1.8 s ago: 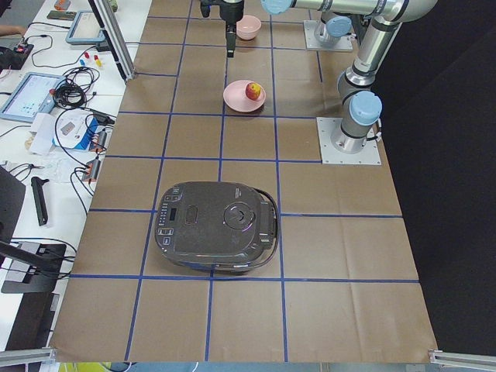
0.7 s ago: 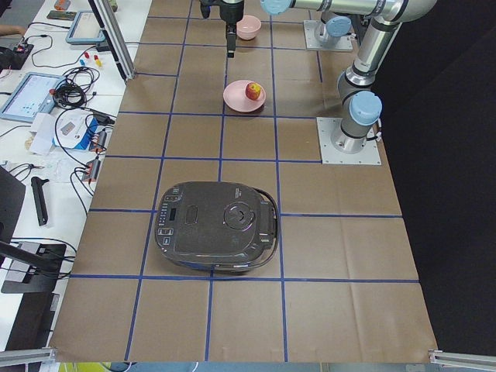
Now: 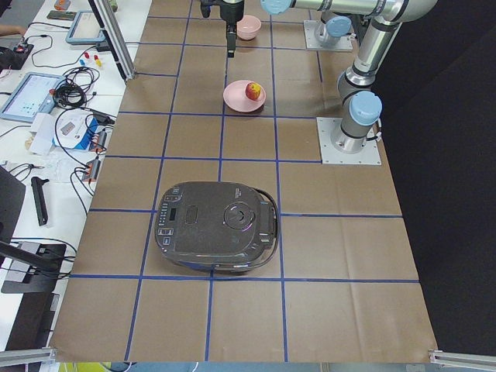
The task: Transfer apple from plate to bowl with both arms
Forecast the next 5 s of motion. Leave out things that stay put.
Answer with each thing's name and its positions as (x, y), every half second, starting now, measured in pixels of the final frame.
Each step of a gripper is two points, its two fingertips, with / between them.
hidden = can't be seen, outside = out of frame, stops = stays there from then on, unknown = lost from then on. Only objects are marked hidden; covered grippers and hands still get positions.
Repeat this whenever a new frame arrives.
right gripper: (231, 57)/(231, 48) (231, 57)/(231, 48) (231, 57)/(231, 48) (231, 57)/(232, 48) (232, 58)/(232, 49) (234, 61)/(234, 52) (242, 74)/(242, 64) (249, 86)/(249, 77) (252, 93)/(252, 84) (252, 96)/(252, 86) (252, 97)/(252, 88)

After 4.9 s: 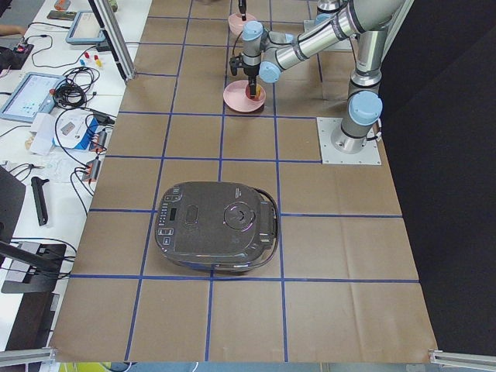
red-yellow apple: (253, 91) (252, 90) (253, 84) (256, 71) (253, 62) (249, 54) (244, 46) (244, 46) (245, 49) stops
pink bowl: (243, 24) (242, 37) (242, 45) (244, 51) stops
right gripper: (253, 98)/(253, 88) (252, 96)/(252, 87) (253, 88)/(252, 81) (256, 76)/(255, 69) (254, 67)/(252, 60) (251, 58)/(247, 52) (247, 49)/(242, 44) (248, 48)/(241, 42) (249, 48)/(241, 42) (250, 48)/(242, 41) (246, 43)/(241, 35)
left gripper: (244, 20)/(243, 17) (243, 32)/(242, 29) (242, 39)/(242, 35) (242, 43)/(242, 37) outside outside outside outside outside outside outside

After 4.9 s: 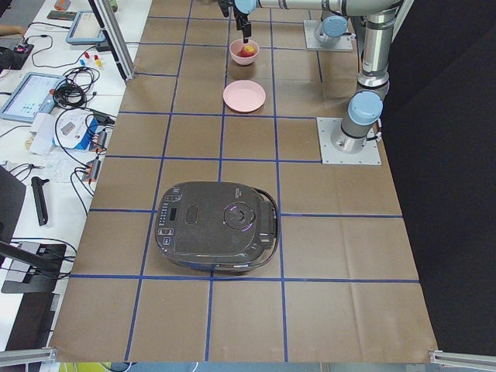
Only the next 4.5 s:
right gripper: (246, 43)/(242, 34) (242, 46)/(240, 37) (238, 50)/(238, 40) stops

